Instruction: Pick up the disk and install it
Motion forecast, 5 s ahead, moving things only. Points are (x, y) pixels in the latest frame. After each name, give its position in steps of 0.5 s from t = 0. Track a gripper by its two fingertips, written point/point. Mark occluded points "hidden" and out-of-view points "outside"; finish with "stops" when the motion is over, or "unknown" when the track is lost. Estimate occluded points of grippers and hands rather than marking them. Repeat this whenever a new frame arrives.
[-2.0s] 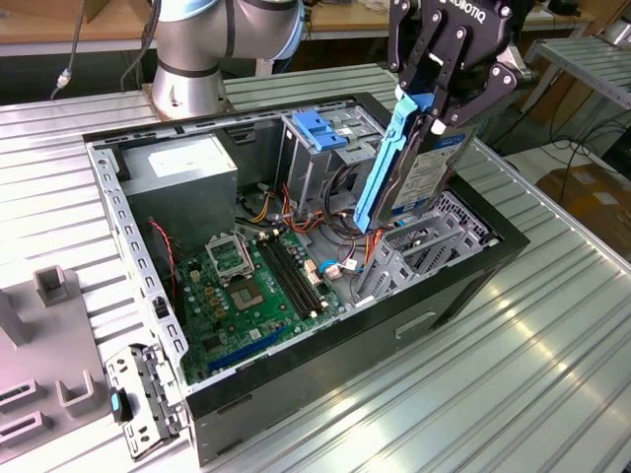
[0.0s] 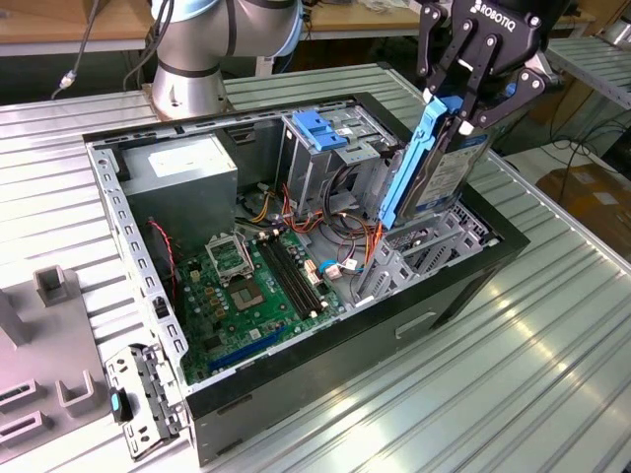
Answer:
hard drive in blue caddy: (436, 160) (438, 164) (441, 168) (443, 172) (445, 175) (445, 177) (444, 180) (443, 182) (442, 184) stops
gripper: (431, 130)/(449, 147) (432, 132)/(450, 148) (434, 139)/(453, 156) (438, 143)/(457, 160) (441, 145)/(459, 163) (440, 148)/(459, 165) (439, 150)/(458, 167) (439, 151)/(457, 168) (437, 154)/(455, 171) (436, 157)/(453, 174) (435, 159)/(452, 176)

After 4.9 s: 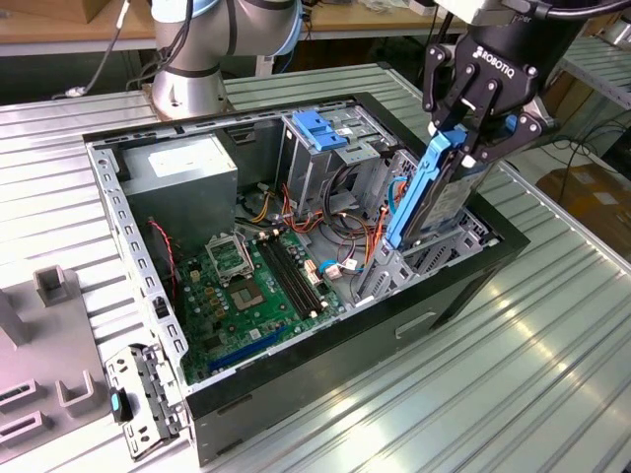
hard drive in blue caddy: (440, 187) (439, 189) (439, 190) (438, 192) (438, 193) (428, 213) (418, 236) (411, 251) stops
gripper: (435, 159)/(452, 176) (434, 161)/(451, 178) (433, 162)/(451, 179) (433, 163)/(450, 179) (432, 168)/(449, 185) (432, 168)/(449, 185) (430, 165)/(451, 187) (429, 165)/(451, 187) (432, 171)/(446, 186) (438, 183)/(438, 184) (441, 188)/(441, 189)

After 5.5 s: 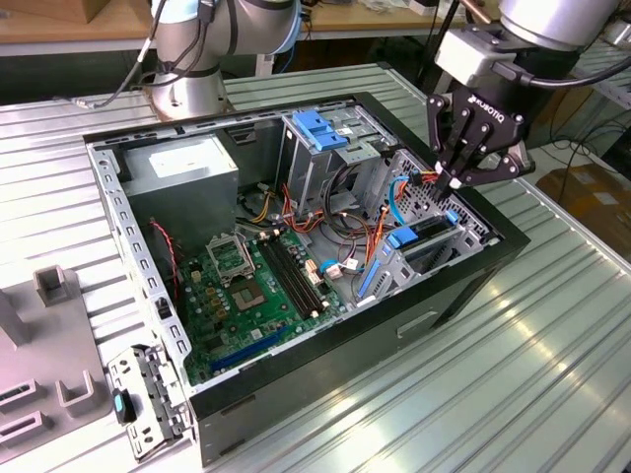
gripper: (442, 192)/(443, 193) (441, 194)/(442, 195) (443, 193)/(444, 194) (448, 192)/(448, 193) (454, 190)/(455, 191) (456, 189)/(457, 190) (456, 189)/(457, 190) (456, 189)/(457, 190) (458, 185)/(459, 186) (458, 181)/(459, 182) (460, 178)/(461, 179)

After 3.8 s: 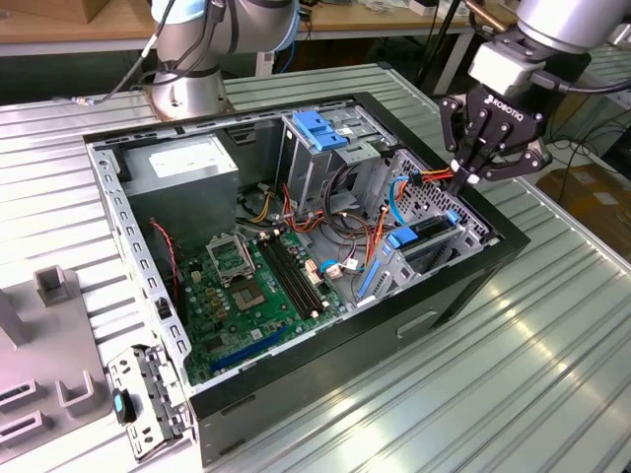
gripper: (457, 186)/(458, 187) (458, 182)/(459, 183) (459, 179)/(460, 180) (461, 176)/(462, 177) (461, 174)/(462, 175) (460, 174)/(461, 175) (460, 174)/(461, 175) (460, 175)/(461, 175) (460, 175)/(461, 175) (460, 173)/(461, 173) (461, 169)/(462, 169)

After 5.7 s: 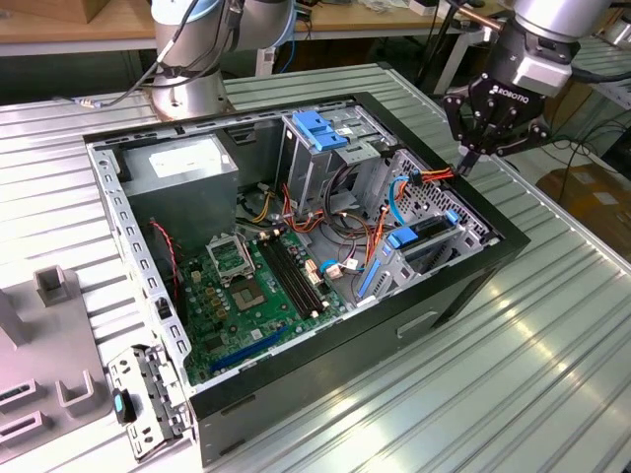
gripper: (462, 166)/(463, 167) (462, 167)/(463, 167) (461, 167)/(462, 167) (454, 165)/(465, 167) (451, 164)/(462, 166) (449, 163)/(460, 164) (448, 164)/(459, 165) (446, 165)/(460, 166) (445, 165)/(461, 167) (448, 167)/(456, 168) (451, 165)/(456, 166)

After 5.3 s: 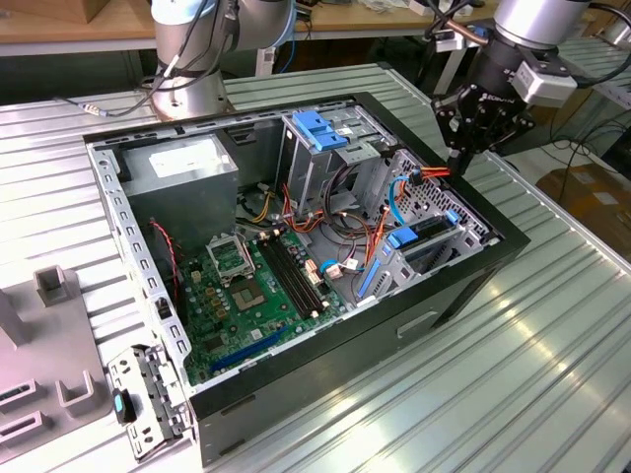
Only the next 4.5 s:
gripper: (451, 165)/(456, 166) (448, 167)/(453, 167) (446, 168)/(450, 168) (446, 168)/(451, 169) (446, 169)/(451, 170) (443, 170)/(448, 171) (443, 171)/(447, 172) (438, 172)/(443, 174) stops

